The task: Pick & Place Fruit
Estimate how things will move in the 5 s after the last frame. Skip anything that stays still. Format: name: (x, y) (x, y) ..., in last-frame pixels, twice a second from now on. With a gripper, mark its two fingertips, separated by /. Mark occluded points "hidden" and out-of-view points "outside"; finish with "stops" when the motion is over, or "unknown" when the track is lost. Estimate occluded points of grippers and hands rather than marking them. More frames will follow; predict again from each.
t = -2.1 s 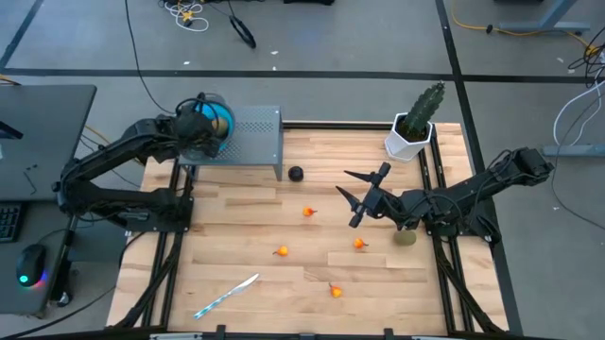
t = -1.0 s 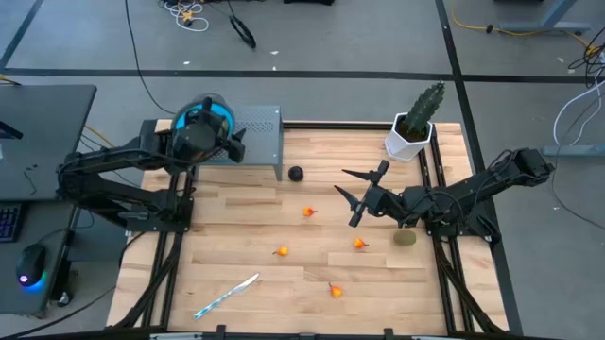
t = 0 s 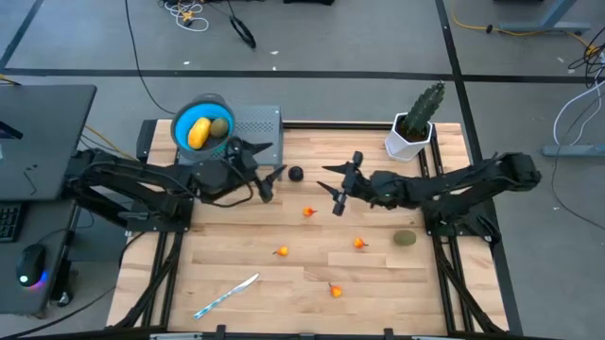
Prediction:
dark round fruit: (296, 174) (296, 174) (296, 174) (296, 174) (296, 173) (297, 172) (297, 171) (297, 171) (297, 171) (298, 178) (307, 189)
robot's left gripper: (274, 144)/(287, 165) (276, 147)/(287, 168) (277, 147)/(287, 169) (280, 154)/(288, 175) (282, 163)/(288, 185) (277, 154)/(286, 177) (276, 148)/(286, 172) (277, 152)/(286, 176) (278, 155)/(286, 179) (278, 156)/(286, 179) (285, 176)/(287, 198)
robot's right gripper: (316, 182)/(322, 168) (302, 192)/(308, 177) (292, 185)/(302, 167) (285, 181)/(296, 165) (291, 181)/(304, 167) (297, 181)/(309, 165) (295, 178)/(305, 162) (291, 175)/(301, 160) (293, 177)/(301, 164) (292, 183)/(299, 171) (304, 197)/(309, 182)

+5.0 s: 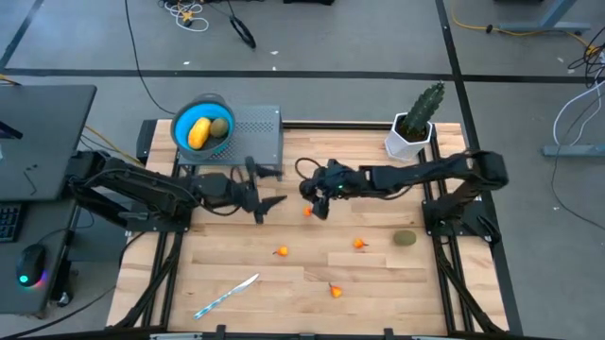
dark round fruit: (307, 189) (304, 191) (300, 194) (298, 198) (296, 201) (296, 200) (296, 199) (295, 195) (280, 164) (245, 137) (223, 121)
robot's left gripper: (285, 176)/(287, 198) (296, 187)/(296, 205) (299, 186)/(300, 205) (302, 192)/(302, 211) (304, 192)/(303, 209) (303, 194)/(303, 207) (303, 192)/(303, 205) (301, 185)/(303, 199) (280, 153)/(289, 165) (241, 125)/(255, 137) (193, 111)/(210, 118)
robot's right gripper: (304, 197)/(309, 182) (300, 203)/(302, 188) (297, 205)/(300, 189) (293, 209)/(294, 193) (292, 210)/(293, 194) (292, 210)/(293, 194) (292, 212)/(293, 194) (297, 205)/(297, 186) (303, 207)/(303, 188) stops

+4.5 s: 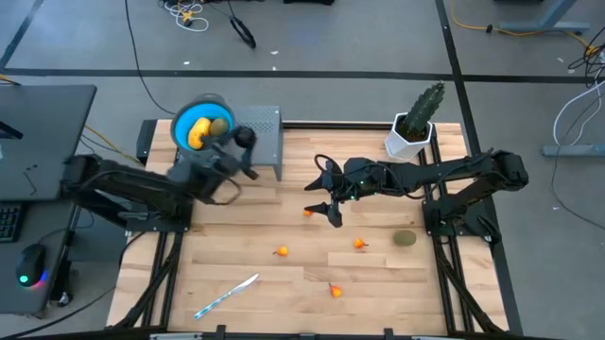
dark round fruit: (245, 137) (223, 121) (205, 108) (203, 110) (190, 117) stops
robot's left gripper: (241, 125)/(255, 137) (193, 111)/(210, 118) (206, 100)/(221, 107) (199, 98)/(216, 105) (201, 99)/(224, 109) (218, 111)/(230, 132) (244, 132)/(245, 157) (254, 134)/(255, 159) (253, 133)/(255, 158) (253, 132)/(256, 158) (260, 154)/(262, 182)
robot's right gripper: (305, 209)/(305, 190) (304, 208)/(305, 189) (303, 207)/(304, 188) (304, 211)/(305, 192) (304, 209)/(305, 190) (308, 214)/(310, 195) (306, 220)/(308, 202) (305, 219)/(307, 204) (306, 218)/(307, 205) (306, 214)/(307, 207) (300, 214)/(300, 205)

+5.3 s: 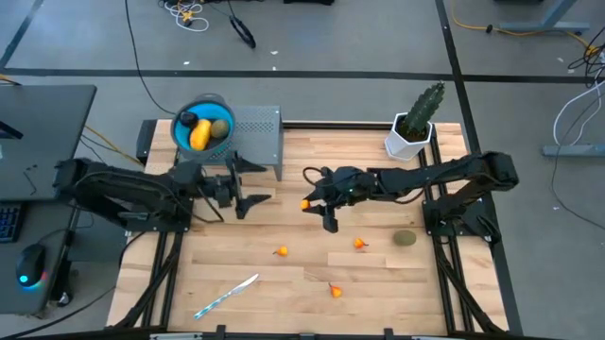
small orange pear: (305, 204) (315, 202) (317, 203) (316, 206) (315, 206) (315, 207) (315, 207) (306, 201) (298, 195) (289, 189) (256, 151)
robot's left gripper: (268, 170)/(272, 196) (303, 190)/(301, 212) (321, 199)/(316, 218) (321, 199)/(317, 216) (320, 202)/(318, 215) (320, 204)/(318, 214) (320, 206)/(318, 213) (319, 207)/(318, 214) (318, 203)/(316, 212) (293, 183)/(291, 193) (259, 145)/(260, 155)
robot's right gripper: (303, 210)/(303, 201) (313, 209)/(313, 200) (315, 210)/(315, 201) (314, 211)/(314, 203) (313, 213)/(313, 204) (314, 213)/(313, 204) (314, 213)/(313, 204) (313, 214)/(313, 200) (314, 209)/(314, 194) (319, 197)/(321, 181) (318, 203)/(319, 187)

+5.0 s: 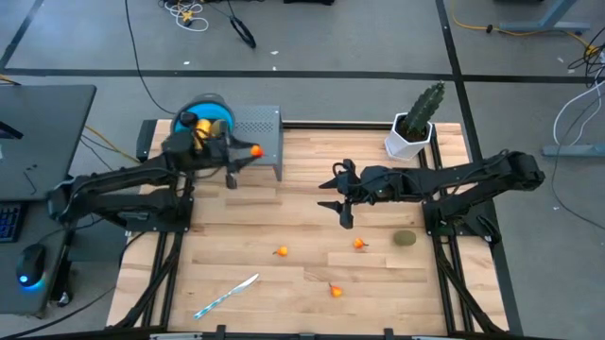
small orange pear: (256, 151) (233, 121) (215, 111) (212, 114) (212, 120) stops
robot's left gripper: (259, 145)/(260, 155) (234, 116)/(240, 123) (213, 108)/(222, 112) (209, 107)/(221, 112) (218, 109)/(230, 118) (231, 123)/(237, 138) (232, 123)/(239, 137) (231, 122)/(239, 136) (235, 122)/(243, 135) stops
robot's right gripper: (318, 203)/(319, 187) (316, 202)/(318, 187) (316, 202)/(318, 187) (316, 202)/(318, 187) (317, 203)/(318, 187) (312, 210)/(313, 195) (333, 218)/(335, 204) (348, 239)/(349, 226) (351, 241)/(353, 228) (353, 244)/(355, 229) (358, 244)/(361, 227)

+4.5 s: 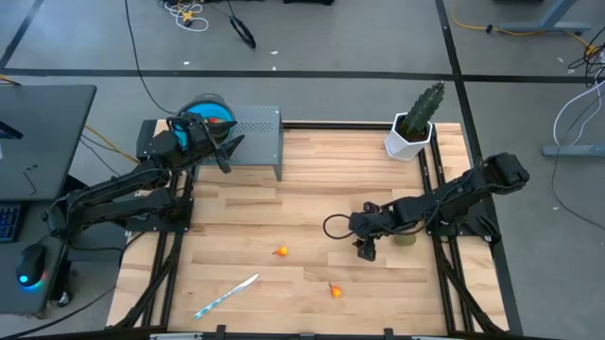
robot's left gripper: (237, 122)/(244, 135) (237, 122)/(244, 135) (237, 122)/(244, 135) (237, 122)/(244, 135) (237, 122)/(244, 135) (237, 122)/(244, 135) (241, 129)/(247, 144) (251, 156)/(254, 173) (279, 182)/(280, 198) (305, 197)/(301, 212) (314, 208)/(309, 222)
robot's right gripper: (353, 244)/(355, 229) (358, 244)/(361, 227) (361, 245)/(363, 228) (363, 244)/(364, 229) (365, 244)/(366, 231) (365, 242)/(365, 233) (348, 241)/(348, 232) (315, 203)/(317, 194) (312, 206)/(312, 197) (312, 213)/(312, 204) (314, 218)/(314, 210)

